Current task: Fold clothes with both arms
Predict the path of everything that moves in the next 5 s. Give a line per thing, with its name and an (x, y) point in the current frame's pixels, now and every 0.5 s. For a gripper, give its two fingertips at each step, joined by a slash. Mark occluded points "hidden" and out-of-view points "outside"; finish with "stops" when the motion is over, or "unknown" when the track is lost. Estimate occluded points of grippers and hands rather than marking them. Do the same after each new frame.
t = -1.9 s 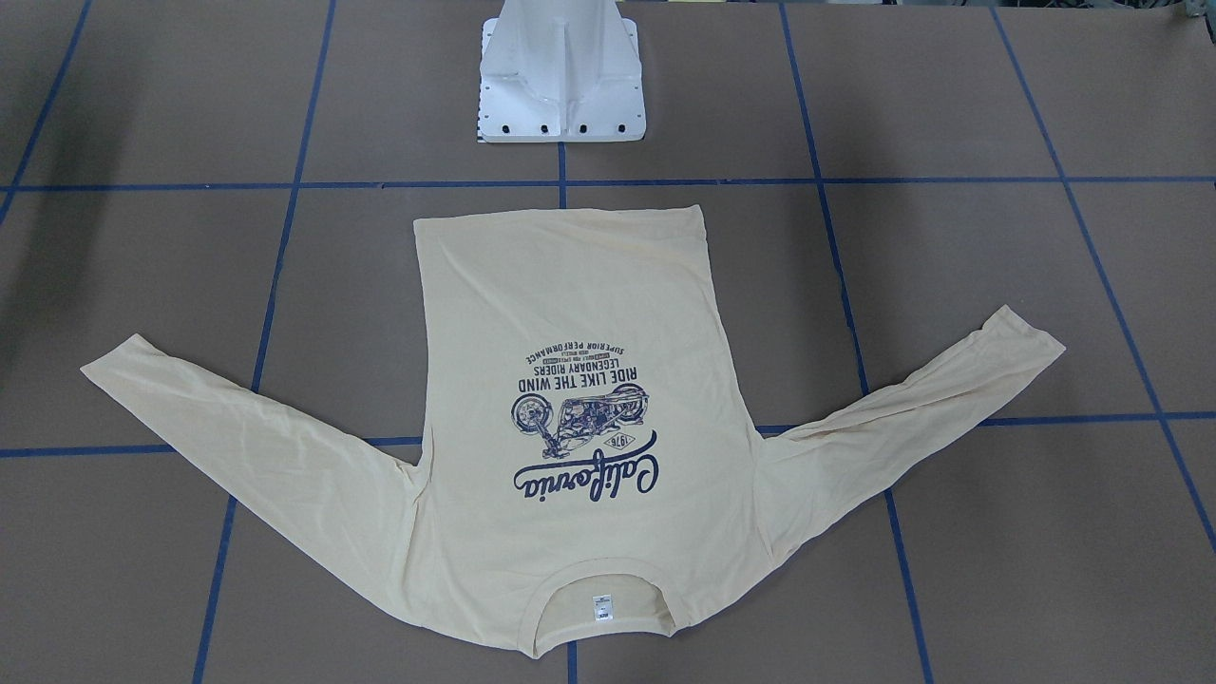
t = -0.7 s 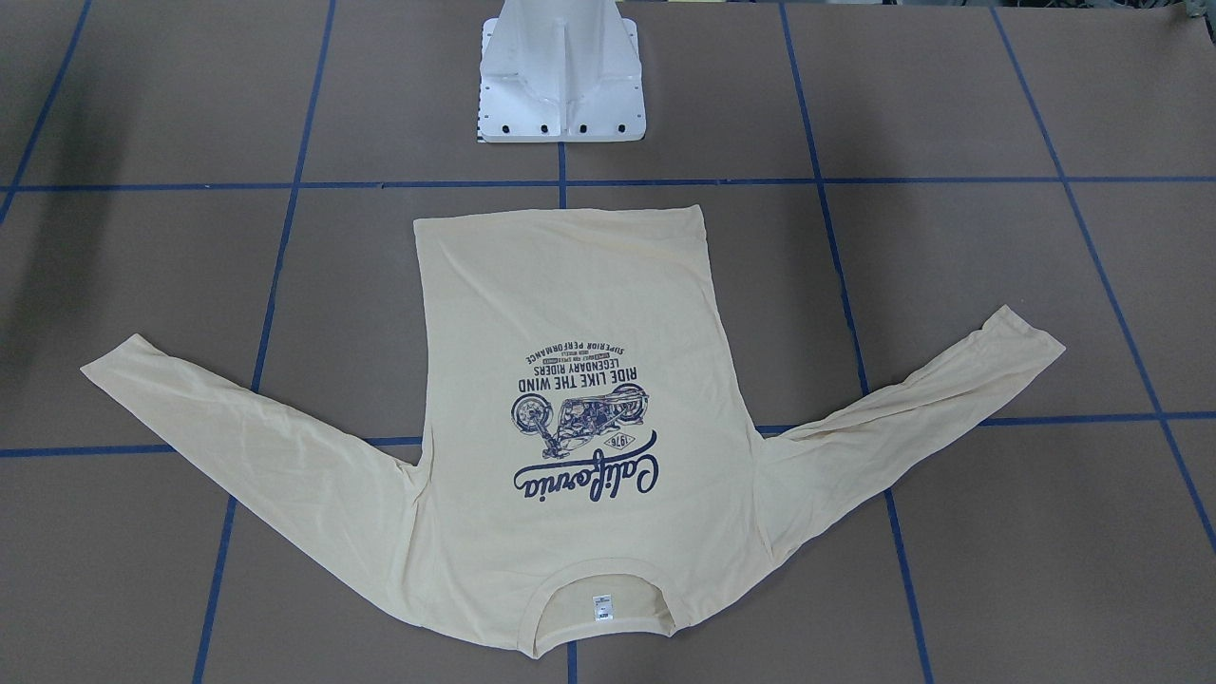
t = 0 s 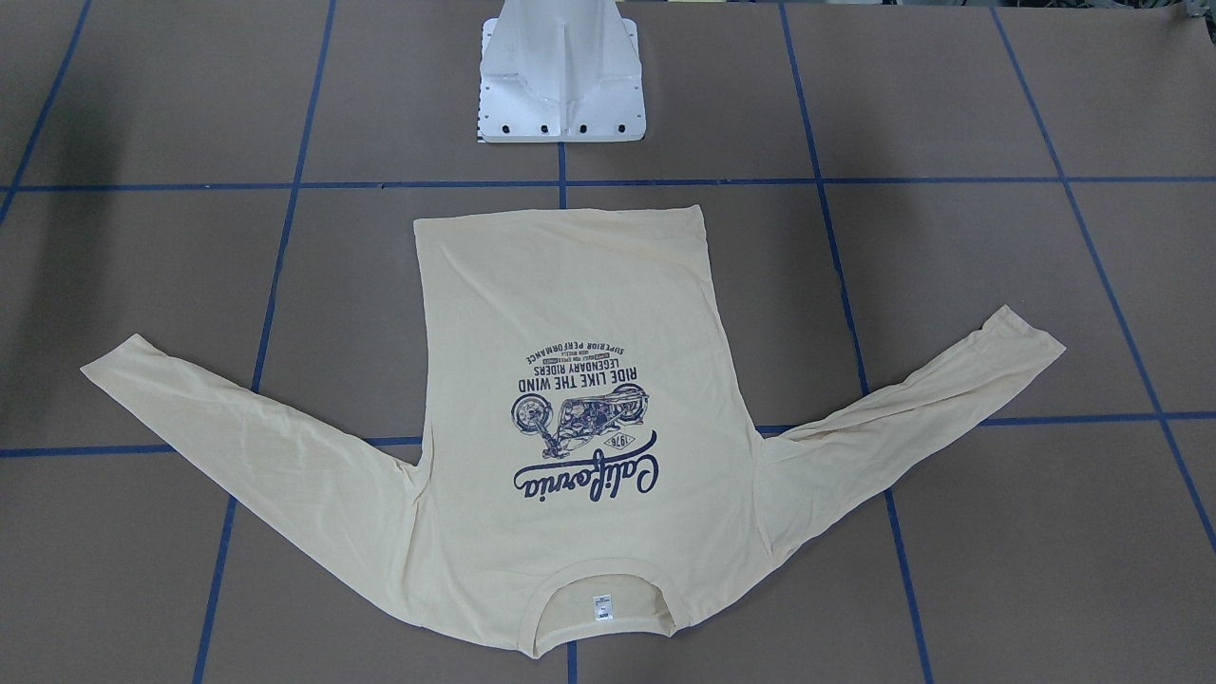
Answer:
robot's right gripper: outside outside outside outside (100, 363)/(30, 370) (123, 382)/(68, 388) (115, 378)/(67, 382) (114, 378)/(80, 381) (98, 376)/(94, 377) (92, 371)/(92, 371) (140, 386)/(139, 386)

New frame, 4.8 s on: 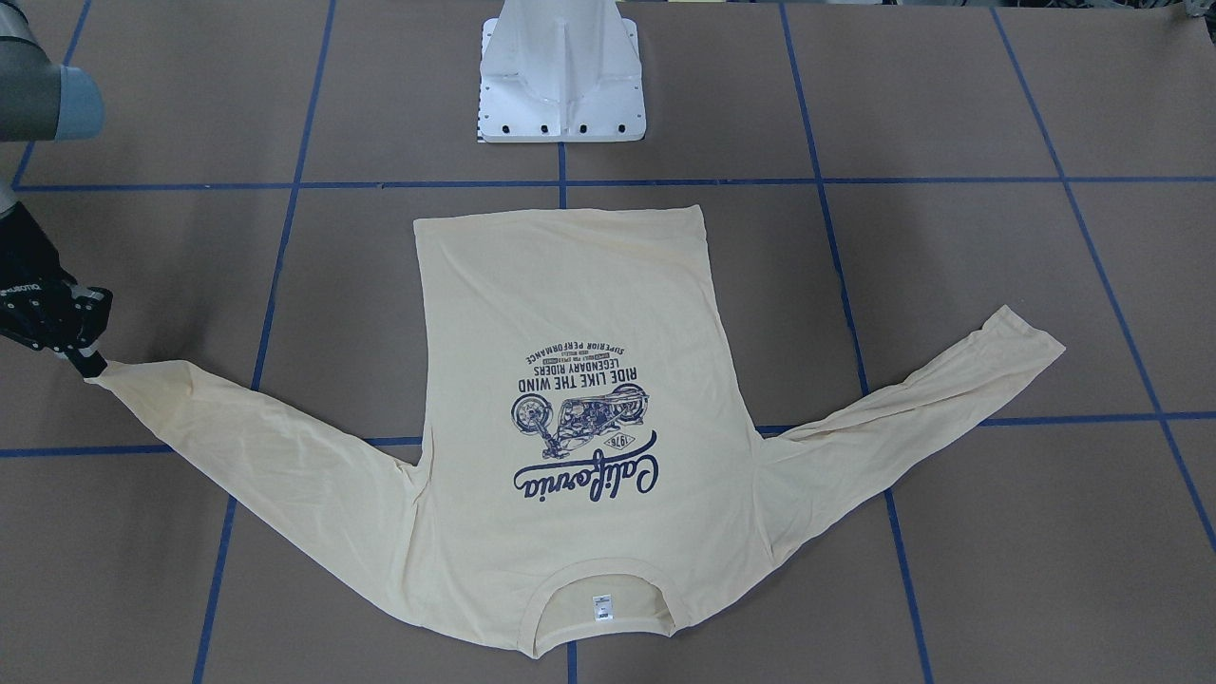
cream long-sleeved printed shirt: (578, 437) (590, 438) (602, 440) (614, 441) stops
robot's left gripper: outside outside outside outside outside outside outside outside/(1174, 267) (1154, 294)/(1073, 262) (1135, 285)/(1058, 259) (1101, 302)/(1030, 281)
robot's right gripper: (100, 375)/(100, 375) (213, 398)/(212, 398) (394, 429)/(393, 429) (613, 468)/(613, 468) (741, 424)/(738, 423) (836, 406)/(762, 384) (806, 411)/(700, 376) (523, 387)/(423, 370) (191, 303)/(85, 306) outside outside

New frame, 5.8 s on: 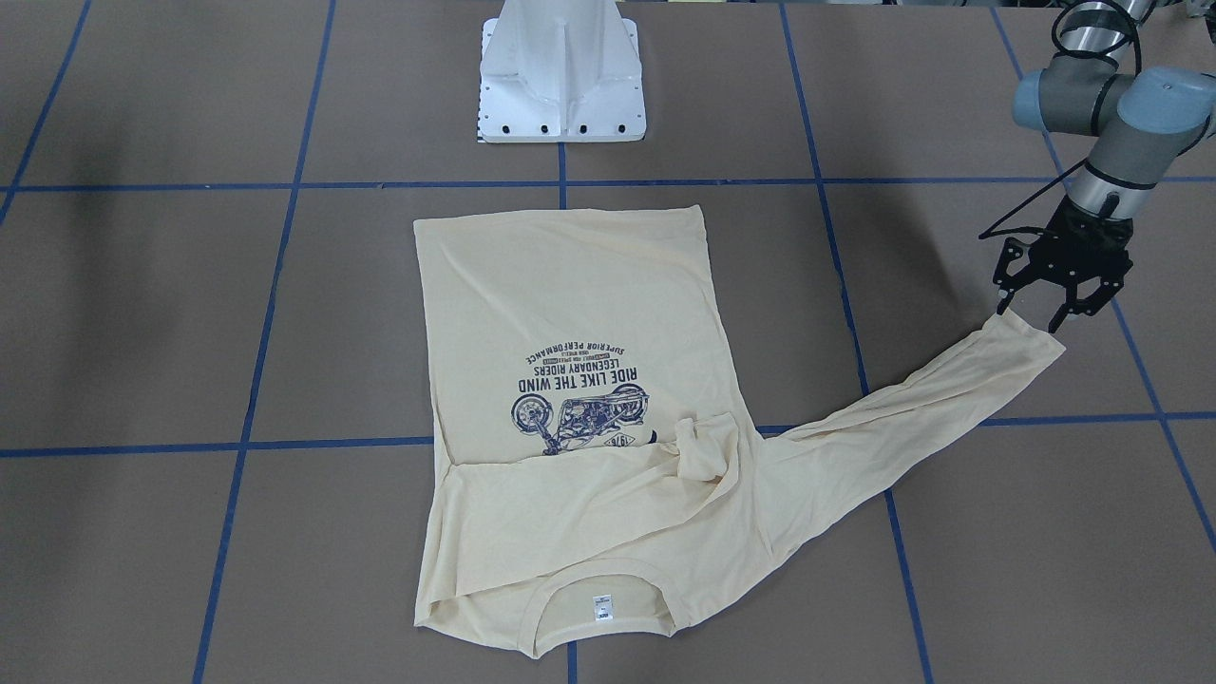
robot's left gripper: (1049, 329)/(1001, 312) (1042, 328)/(998, 312) (1039, 327)/(999, 312) (1035, 326)/(995, 311) (1029, 325)/(996, 312) (1028, 324)/(997, 312) (1025, 322)/(1001, 313) (1011, 316)/(1010, 316) (981, 300)/(980, 299) (898, 298)/(898, 298) (748, 330)/(747, 330)

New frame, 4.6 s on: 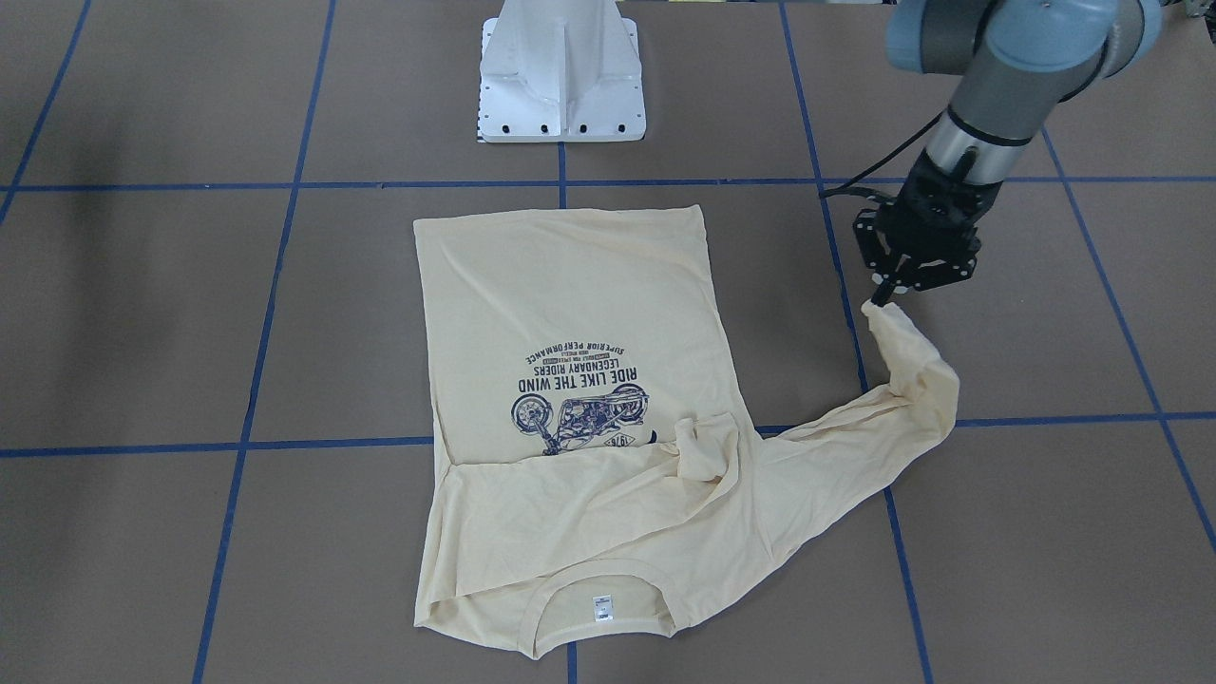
cream long-sleeved printed shirt: (614, 437) (603, 436) (591, 434) stops
robot's left gripper: (867, 303)/(866, 303) (707, 345)/(707, 345) (490, 381)/(489, 381) (432, 384)/(406, 381) (498, 381)/(423, 362) (676, 325)/(607, 297) (756, 239)/(691, 217) (730, 215)/(671, 208) (715, 219)/(667, 216) stops
robot's right gripper: outside outside outside outside outside (177, 234)/(99, 238) (331, 202)/(264, 203) (367, 188)/(305, 187) stops

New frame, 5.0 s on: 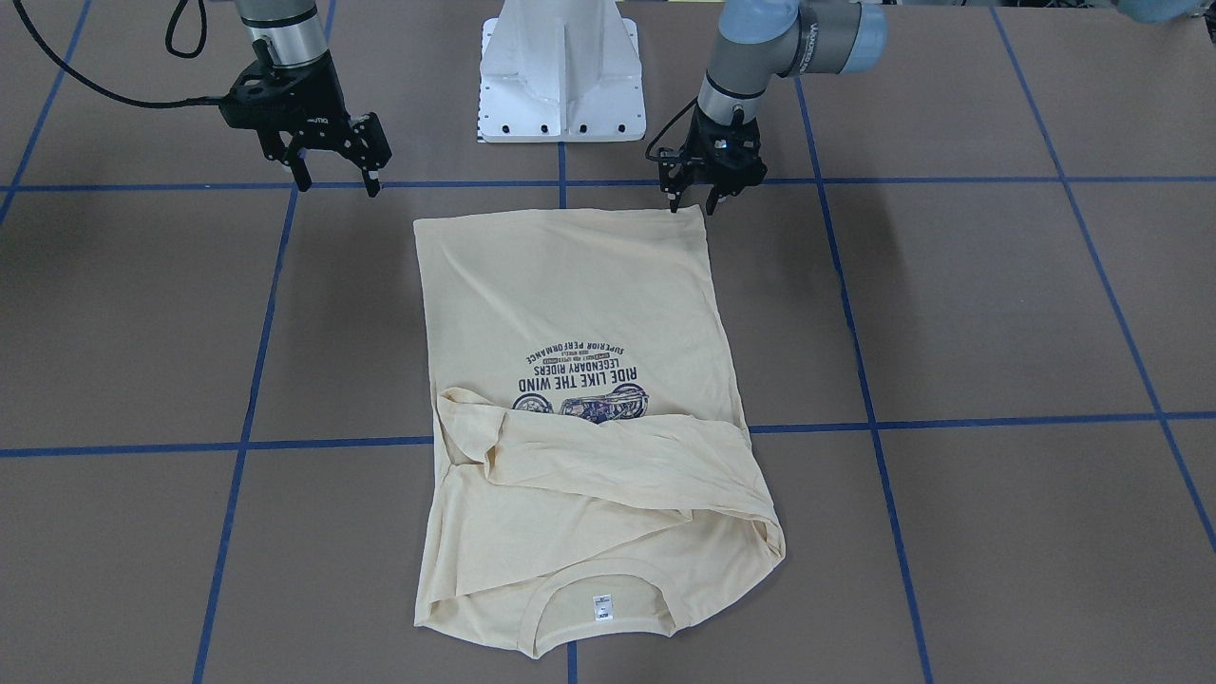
robot's left gripper: (709, 212)/(674, 210) (702, 211)/(679, 210) (705, 212)/(681, 211) (701, 213)/(686, 212) (693, 212)/(692, 212) (690, 208)/(689, 208) stops
robot's right gripper: (373, 195)/(310, 191) (373, 196)/(309, 191) (372, 196)/(309, 191) (371, 199)/(308, 194) (385, 206)/(322, 201) (429, 200)/(372, 198) (442, 206)/(402, 205) (437, 219)/(400, 219) (432, 225)/(400, 225) (430, 228)/(400, 228) (433, 228)/(423, 228)

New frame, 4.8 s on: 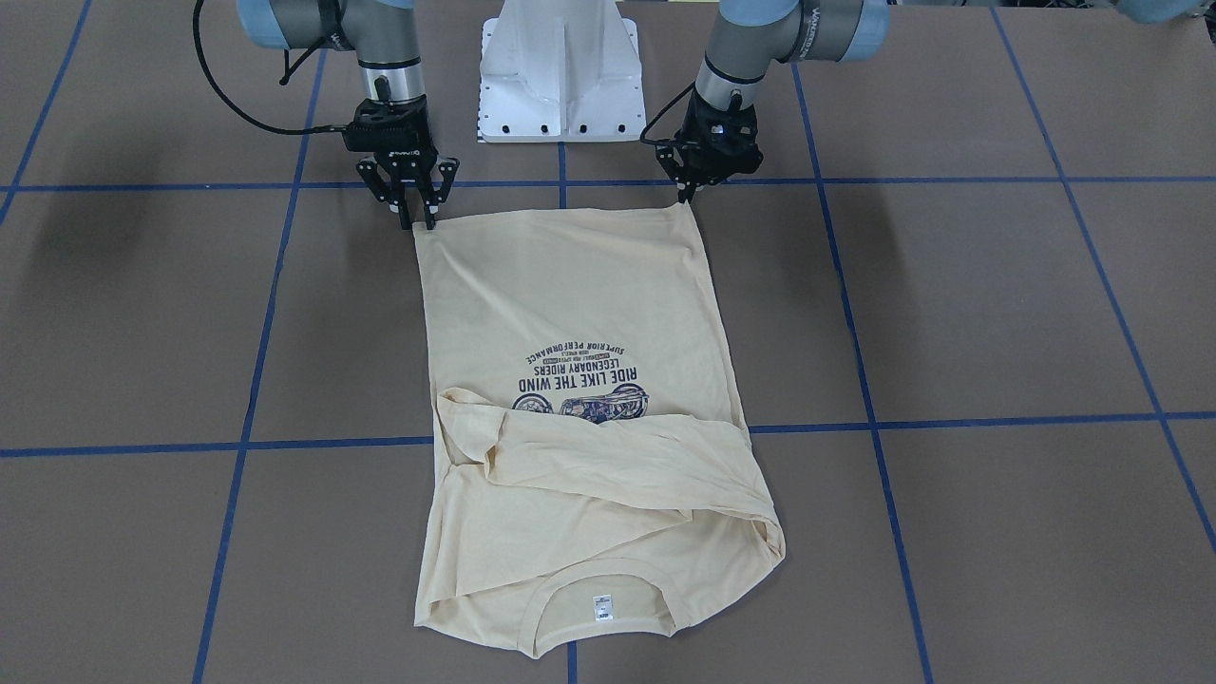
cream long-sleeved printed shirt: (583, 433) (583, 412) (582, 391) (577, 310) (575, 280) (582, 338) (585, 351) stops
robot's left gripper: (685, 201)/(684, 201) (685, 200)/(684, 200) (683, 172)/(682, 172) (707, 38)/(706, 38) (701, 85)/(700, 85) (725, 228)/(724, 228) (760, 276)/(759, 276) (761, 350)/(760, 350) (765, 389)/(763, 389) (810, 373)/(752, 359) (812, 341)/(746, 322)
robot's right gripper: (432, 228)/(408, 228) (431, 228)/(431, 228) (432, 200)/(431, 200) (404, 65)/(403, 65) (418, 113)/(417, 113) (404, 245)/(404, 245) (415, 313)/(414, 313) (440, 371)/(439, 371) (444, 429)/(425, 425) (433, 413)/(363, 407) (396, 385)/(320, 383)

